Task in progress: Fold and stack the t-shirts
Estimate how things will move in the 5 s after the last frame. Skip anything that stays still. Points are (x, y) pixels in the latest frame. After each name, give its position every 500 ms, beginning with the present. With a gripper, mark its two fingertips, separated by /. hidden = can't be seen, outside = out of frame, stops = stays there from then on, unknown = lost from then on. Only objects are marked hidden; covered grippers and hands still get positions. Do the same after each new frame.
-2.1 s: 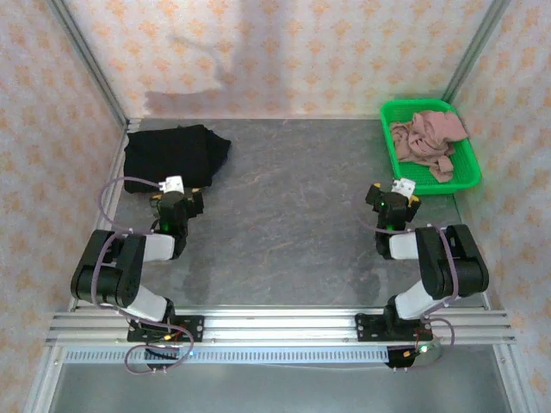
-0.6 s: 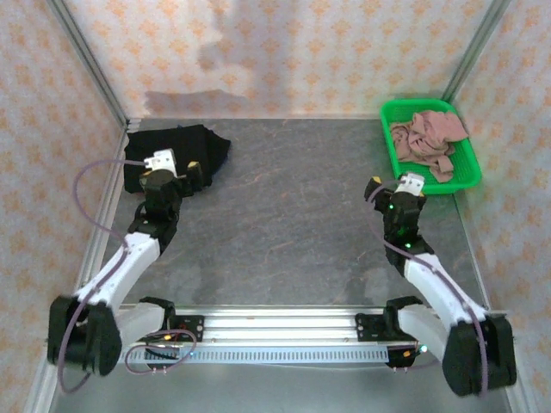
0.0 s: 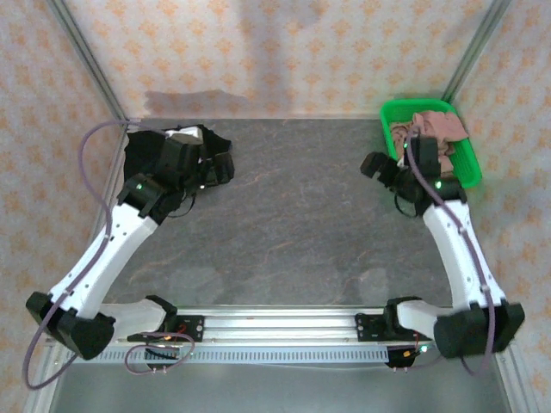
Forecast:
pink t-shirt: (428, 143) (428, 143) (428, 143) (428, 143) (426, 141) (419, 134) (396, 110) (323, 118) (246, 176) (256, 185) (262, 190)
robot's left gripper: (190, 167)/(225, 162) (223, 147)/(257, 147) (195, 172)/(229, 169) (188, 183)/(222, 178) (185, 188)/(218, 182) (194, 178)/(226, 172) (202, 152)/(234, 145) (165, 111)/(200, 99) (155, 155)/(191, 144) (189, 216)/(219, 207) (200, 244)/(220, 230)
robot's right gripper: (369, 166)/(398, 182) (408, 135)/(425, 156) (413, 144)/(427, 155) (412, 151)/(421, 156) (410, 133)/(410, 133) (422, 83)/(422, 83) (431, 8)/(431, 8) outside (288, 117)/(288, 117) (316, 155)/(316, 155) (314, 147)/(314, 147)

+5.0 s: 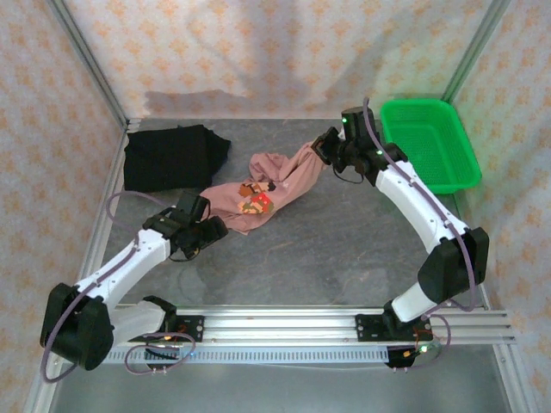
pink t-shirt: (262, 190) (262, 190) (261, 188) (259, 182) (256, 175) (262, 196) (270, 223) (275, 220) stops
robot's left gripper: (200, 244)/(221, 231) (205, 234)/(220, 219) (207, 232)/(212, 227) (214, 201)/(214, 201) (176, 137)/(176, 137) (157, 132)/(157, 132) (197, 161)/(197, 161) (200, 173)/(224, 160) (233, 260)/(246, 251) (251, 256)/(262, 248) (252, 258)/(263, 251)
robot's right gripper: (314, 147)/(314, 147) (312, 148)/(312, 148) (315, 147)/(315, 147) (320, 144)/(320, 144) (327, 131)/(327, 131) (345, 131)/(345, 131) (320, 170)/(320, 170) (315, 158)/(330, 169) (321, 216)/(343, 226) (321, 230)/(342, 240) (321, 230)/(343, 239)

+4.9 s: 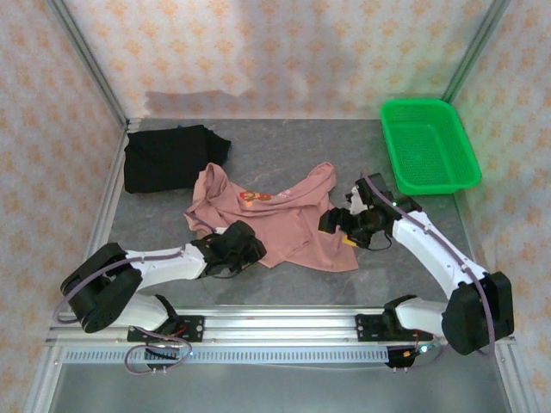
robot's left gripper: (251, 258)/(263, 251) (254, 258)/(266, 252) (280, 248)/(289, 244) (276, 248)/(285, 243) (282, 243)/(293, 238) (281, 245)/(293, 240) (276, 243)/(286, 238) (281, 240)/(281, 240) (274, 221)/(274, 221) (252, 223)/(252, 223) (214, 213)/(214, 213)
robot's right gripper: (321, 230)/(343, 239) (324, 233)/(346, 243) (327, 237)/(348, 248) (329, 237)/(350, 248) (330, 237)/(351, 248) (331, 238)/(352, 248) (332, 243)/(353, 255) (339, 246)/(359, 257) (350, 263)/(360, 270) (350, 264)/(359, 271) (354, 246)/(354, 246)

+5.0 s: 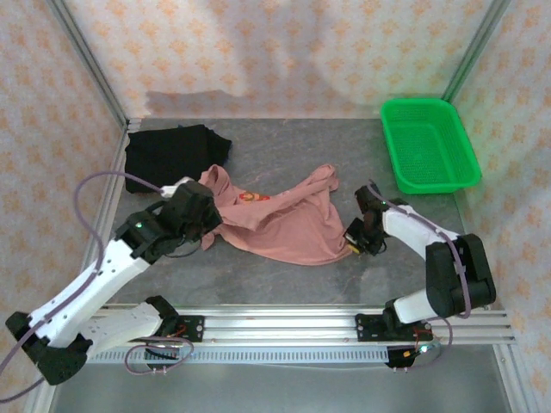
pink t-shirt: (273, 218) (270, 216) (275, 223) (275, 224) (275, 224) (280, 214) (282, 174) (270, 130) (263, 138) (267, 171) (284, 203)
robot's left gripper: (214, 213)/(214, 213) (191, 197)/(191, 197) (186, 207)/(186, 207) (190, 214)/(190, 214) (189, 219)/(189, 219) (184, 213)/(184, 213) (158, 134)/(158, 134) (139, 48)/(139, 48) (96, 53)/(96, 53) (46, 50)/(46, 50) (171, 71)/(171, 71)
robot's right gripper: (354, 247)/(354, 247) (363, 237)/(363, 237) (365, 245)/(372, 251) (331, 183)/(342, 192) (312, 173)/(322, 180) (321, 164)/(321, 164) (364, 88)/(364, 88) (399, 37)/(399, 37) (424, 60)/(424, 60) (437, 96)/(437, 96) (380, 113)/(380, 113)

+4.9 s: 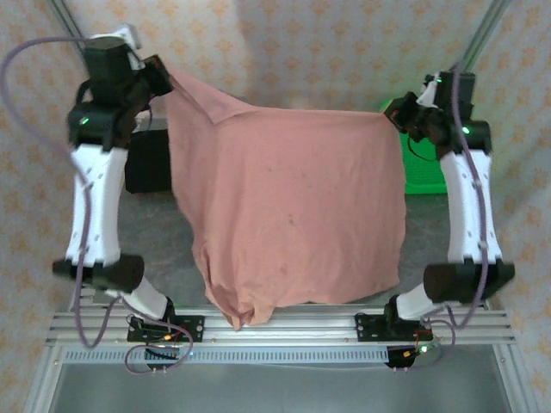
pink t-shirt: (282, 201) (291, 209) (291, 209) (291, 209) (291, 203) (291, 194) (291, 188) (291, 189) (291, 189) (291, 190) (289, 193)
robot's left gripper: (157, 66)/(157, 66) (192, 103)/(213, 94) (175, 147)/(202, 130) (214, 233)/(228, 225) (215, 212)/(225, 205) (205, 195)/(228, 180) (212, 266)/(227, 255) (228, 272)/(236, 265) (229, 268)/(229, 268) (226, 260)/(226, 260) (208, 251)/(208, 251)
robot's right gripper: (388, 111)/(388, 111) (358, 107)/(372, 119) (356, 148)/(376, 164) (351, 218)/(358, 223) (353, 205)/(358, 209) (357, 184)/(373, 197) (372, 208)/(388, 225) (374, 217)/(390, 234) (388, 227)/(399, 242) (392, 243)/(393, 245) (399, 225)/(399, 225)

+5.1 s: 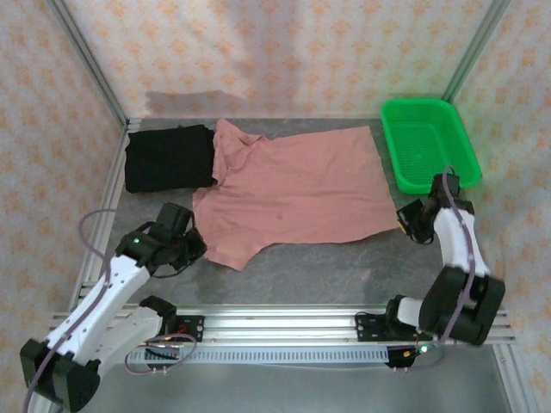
pink t-shirt: (288, 194) (282, 202) (286, 193) (289, 187) (290, 185) (290, 185) (290, 185) (289, 193) (287, 206) (286, 214) (284, 222)
robot's left gripper: (202, 250)/(202, 250) (181, 262)/(181, 262) (193, 201)/(193, 201) (205, 167)/(205, 167) (198, 165)/(219, 157) (191, 216)/(209, 204) (196, 227)/(210, 217) (199, 221)/(199, 221) (185, 255)/(185, 255) (171, 264)/(186, 248) (206, 253)/(218, 241)
robot's right gripper: (402, 225)/(402, 225) (405, 240)/(405, 241) (403, 213)/(403, 214) (398, 204)/(398, 204) (390, 190)/(400, 202) (380, 213)/(394, 230) (374, 226)/(386, 241) (384, 224)/(384, 224) (387, 251)/(387, 252) (380, 240)/(395, 258) (350, 225)/(371, 243)

